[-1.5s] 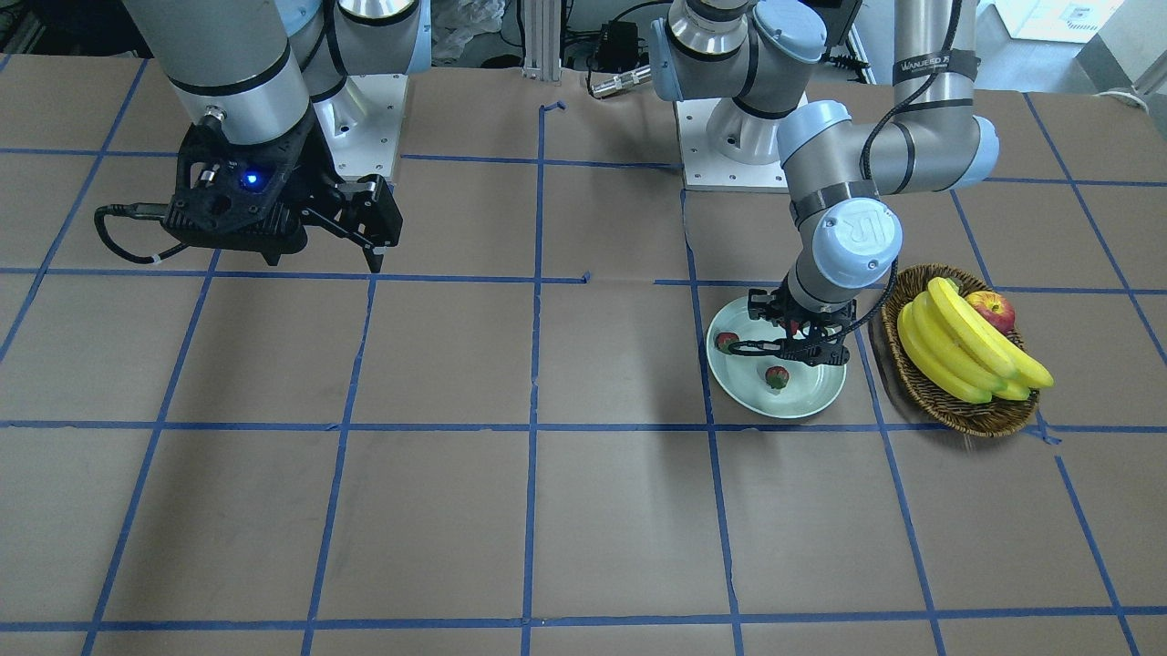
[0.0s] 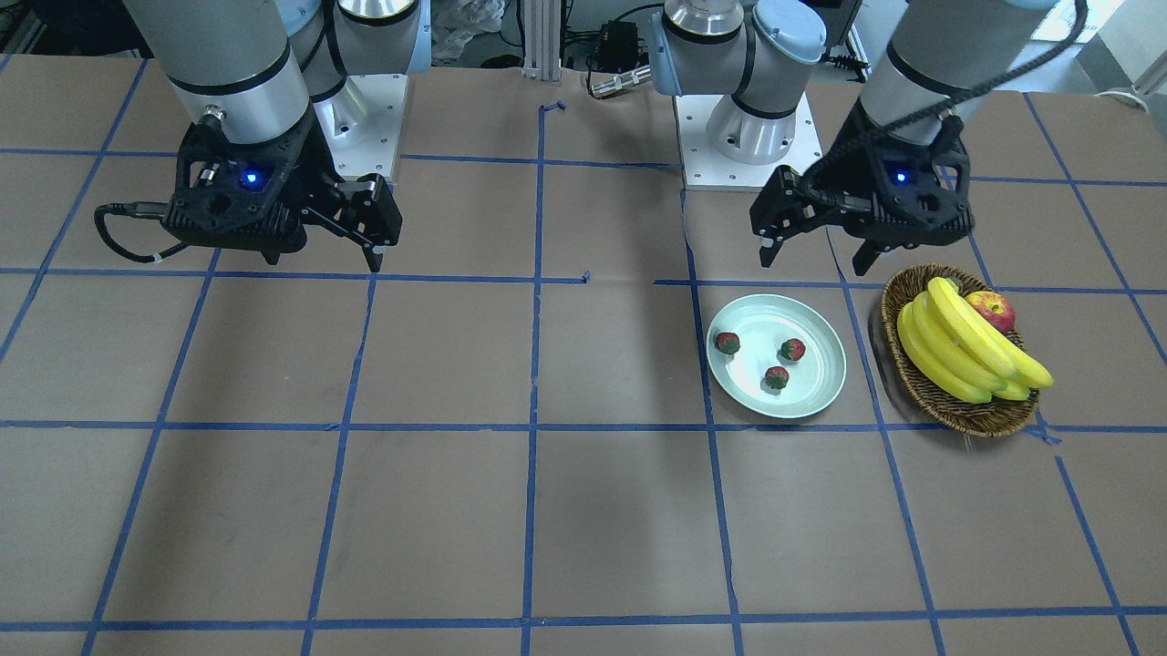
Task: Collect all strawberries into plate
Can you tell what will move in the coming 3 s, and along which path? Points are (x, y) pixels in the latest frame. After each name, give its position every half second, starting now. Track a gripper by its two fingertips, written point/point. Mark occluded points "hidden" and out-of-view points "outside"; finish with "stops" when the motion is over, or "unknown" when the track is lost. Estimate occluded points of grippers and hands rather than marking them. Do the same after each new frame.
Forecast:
robot's left gripper: (855, 270)/(770, 263) (826, 244)/(738, 237) (838, 209)/(748, 206) (833, 216)/(745, 215) (834, 234)/(745, 232) stops

